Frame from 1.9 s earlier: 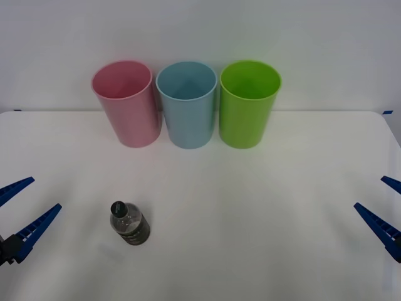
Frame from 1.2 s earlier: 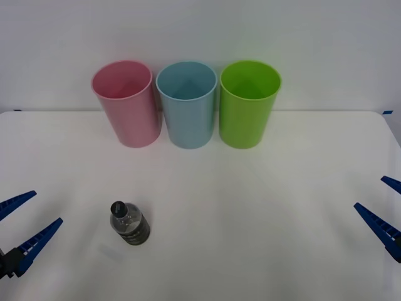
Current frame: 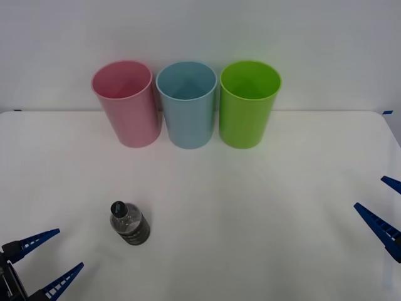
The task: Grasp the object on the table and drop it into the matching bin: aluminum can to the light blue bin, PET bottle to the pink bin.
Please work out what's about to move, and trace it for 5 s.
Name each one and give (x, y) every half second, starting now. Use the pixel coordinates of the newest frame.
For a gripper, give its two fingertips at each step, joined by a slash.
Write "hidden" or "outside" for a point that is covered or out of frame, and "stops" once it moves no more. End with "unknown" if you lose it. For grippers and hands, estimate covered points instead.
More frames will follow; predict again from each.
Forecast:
PET bottle with dark cap: (130, 224) (130, 224) (130, 224) (130, 224) (130, 224) (130, 224) (121, 225) (110, 225) (91, 217) (61, 196) (45, 163)
robot's left gripper: (80, 265)/(58, 234) (96, 256)/(74, 226) (114, 250)/(93, 220) (134, 244)/(112, 215) (148, 236)/(126, 207) (151, 235)/(129, 206) (143, 225)/(134, 214) (132, 223)/(128, 218) (104, 223)/(99, 217) (71, 201)/(65, 197) (61, 160)/(55, 157)

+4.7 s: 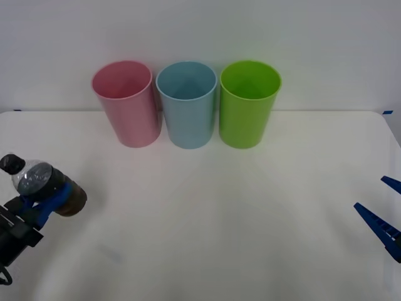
PET bottle with dark cap: (47, 186) (44, 143) (41, 99) (55, 67) (79, 41) (99, 32) (108, 40) (128, 87) (133, 109) stops
robot's left gripper: (64, 183)/(58, 180) (55, 141)/(50, 139) (51, 94)/(45, 93) (69, 62)/(62, 62) (89, 36)/(82, 36) (110, 28)/(103, 28) (116, 29)/(107, 29) (129, 28)/(95, 27) (123, 35)/(91, 35) (102, 53)/(72, 52) (77, 81)/(47, 77)

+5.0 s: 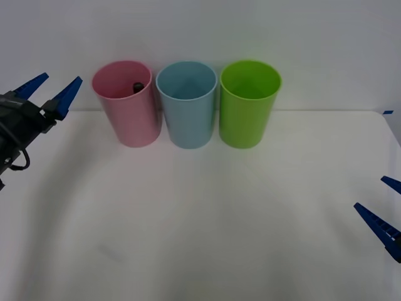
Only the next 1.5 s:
robot's left gripper: (77, 81)/(47, 77) (59, 122)/(30, 111) (44, 168)/(17, 149) (37, 205)/(13, 180)

